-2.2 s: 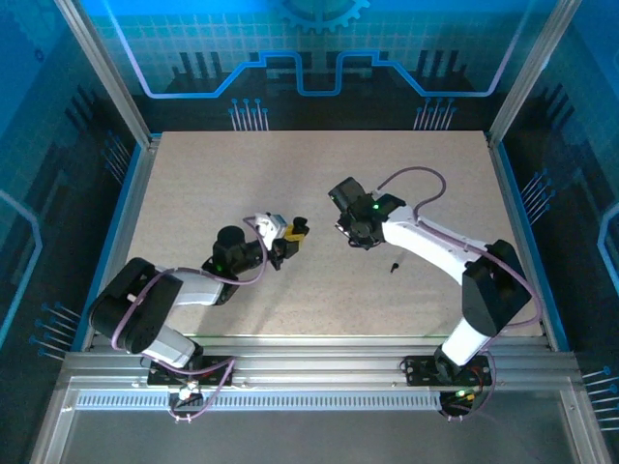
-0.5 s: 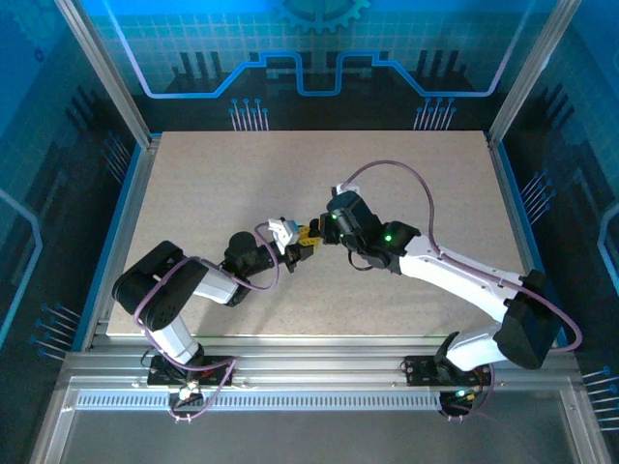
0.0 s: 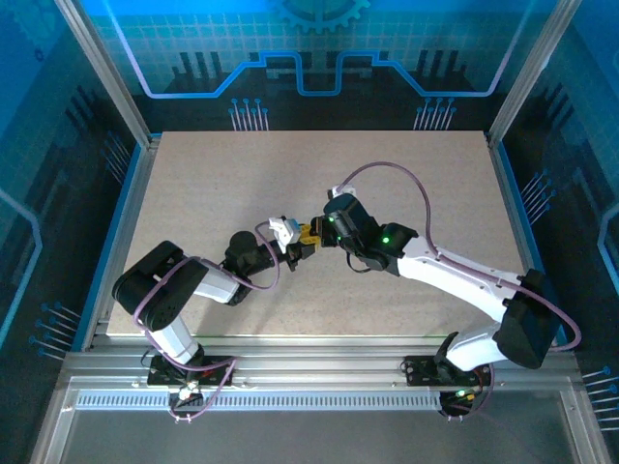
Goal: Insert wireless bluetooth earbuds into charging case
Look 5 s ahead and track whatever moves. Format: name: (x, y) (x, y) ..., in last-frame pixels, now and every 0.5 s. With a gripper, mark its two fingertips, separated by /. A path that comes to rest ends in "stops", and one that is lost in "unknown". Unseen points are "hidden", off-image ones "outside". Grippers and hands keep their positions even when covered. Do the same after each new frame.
robot's right gripper: (326, 221)/(331, 221) (325, 222)/(330, 222) (326, 222)/(331, 221) (323, 219)/(328, 217) (321, 212)/(325, 209) (322, 217)/(326, 214) (325, 220)/(327, 216) (324, 221)/(326, 217) (321, 223)/(323, 220) (353, 219)/(355, 217) (362, 234)/(364, 233)

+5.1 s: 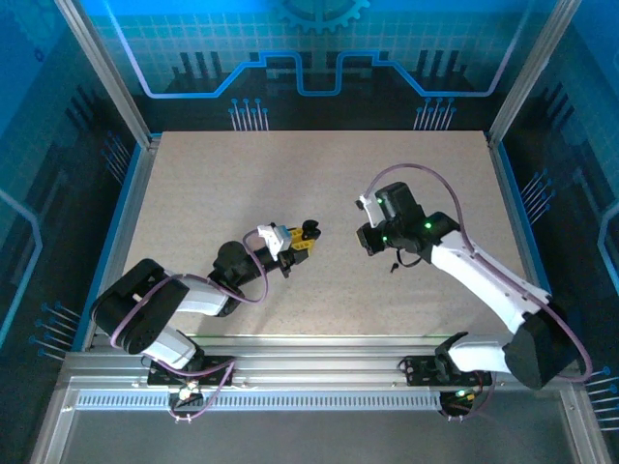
black charging case: (310, 230) (307, 230) (305, 231) (305, 232) (305, 232) (305, 232) (306, 235) (307, 238) (323, 249) (330, 244) (333, 241)
black earbud: hidden (366, 272) (364, 272) (364, 272) (364, 272) (364, 272) (365, 269) (366, 266) (363, 250) hidden hidden
robot's left gripper: (310, 234)/(313, 239) (307, 235)/(310, 240) (304, 236)/(307, 241) (304, 236)/(307, 241) (304, 236)/(307, 241) (304, 237)/(307, 242) (305, 238)/(308, 243) (307, 242)/(310, 246) (325, 252)/(327, 257) (331, 247)/(334, 253) (332, 245)/(335, 250)
robot's right gripper: (364, 236)/(367, 235) (367, 266)/(369, 265) (361, 270)/(370, 267) (364, 258)/(374, 259) (366, 271)/(374, 274) (364, 268)/(372, 272) (365, 271)/(371, 273) (367, 266)/(370, 267) (361, 245)/(364, 246) (351, 236)/(354, 236) (343, 234)/(347, 234)

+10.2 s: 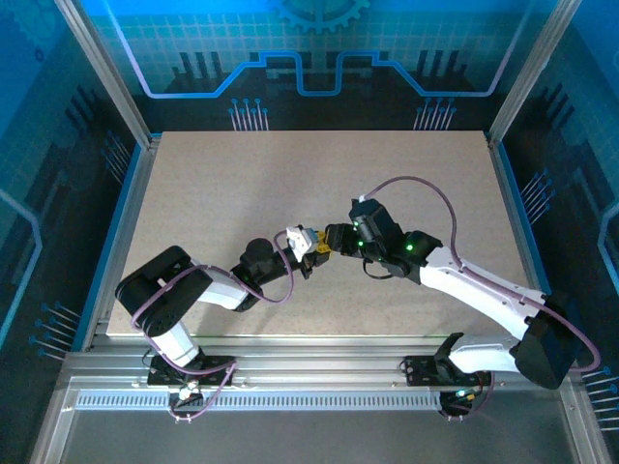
black earbud: hidden hidden hidden hidden (329, 238) (329, 248) stops
robot's left gripper: (332, 238)/(335, 243) (331, 236)/(334, 241) (331, 233)/(335, 238) (331, 233)/(334, 238) (331, 235)/(334, 240) (331, 247)/(333, 253) stops
robot's right gripper: (334, 235)/(345, 238) (333, 233)/(347, 237) (332, 232)/(347, 236) (336, 225)/(351, 229) (356, 225)/(370, 229) (382, 250)/(395, 255) (395, 259)/(406, 264) (382, 251)/(392, 255) (380, 246)/(389, 250) (394, 270)/(403, 274) (395, 267)/(404, 270)

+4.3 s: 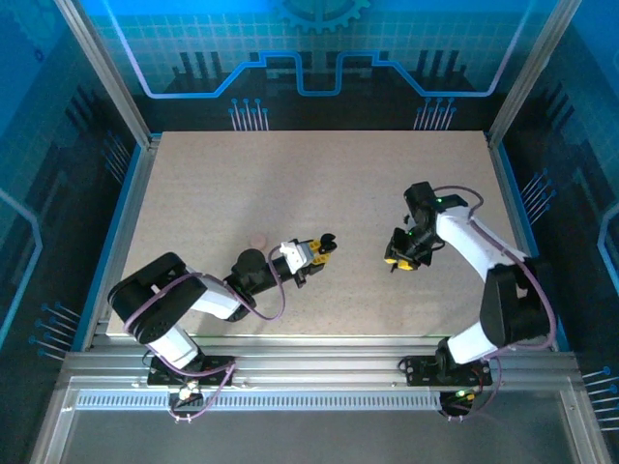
black charging case: (327, 244) (328, 245) (329, 246) (330, 246) (330, 245) (331, 241) (332, 238) (334, 235) (335, 232) (335, 228) (335, 225)
black earbud: (325, 248) (326, 250) (327, 251) (328, 250) (328, 250) (329, 246) (330, 243) (332, 240) (333, 237) (334, 232) (333, 230)
robot's left gripper: (326, 247)/(329, 253) (327, 251)/(330, 257) (328, 249)/(331, 255) (329, 249)/(332, 255) (328, 248)/(331, 255) (328, 247)/(332, 252) (331, 241)/(335, 247) (333, 239)/(336, 245) (334, 236)/(338, 241) (335, 230)/(339, 236) (335, 228)/(339, 234)
robot's right gripper: (392, 262)/(401, 267) (394, 267)/(403, 271) (395, 267)/(403, 270) (397, 267)/(401, 269) (391, 251)/(395, 252) (384, 235)/(388, 236) (377, 224)/(381, 225) (368, 216)/(373, 216) (359, 217)/(364, 217) (350, 221)/(355, 221) (347, 218)/(352, 218)

